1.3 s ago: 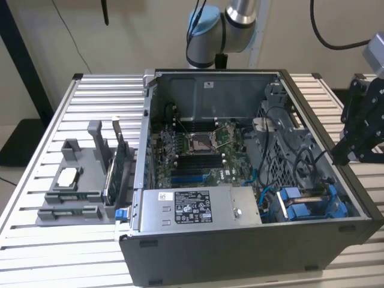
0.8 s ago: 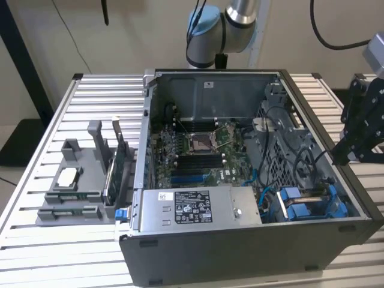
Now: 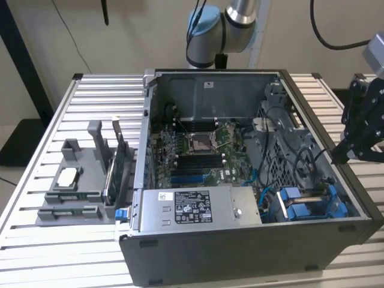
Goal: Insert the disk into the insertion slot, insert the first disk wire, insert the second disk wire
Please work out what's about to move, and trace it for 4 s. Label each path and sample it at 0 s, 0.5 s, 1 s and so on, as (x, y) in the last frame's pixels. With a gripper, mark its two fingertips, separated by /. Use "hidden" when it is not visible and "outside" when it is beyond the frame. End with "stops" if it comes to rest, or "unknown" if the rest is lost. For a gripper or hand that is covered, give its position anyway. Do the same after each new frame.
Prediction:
black robot gripper: (331, 151)/(334, 161) (330, 151)/(333, 161) (330, 151)/(332, 161) (328, 151)/(331, 161) (321, 149)/(323, 159) (314, 147)/(316, 157) (305, 145)/(308, 155) (302, 146)/(305, 156) (302, 148)/(305, 158)

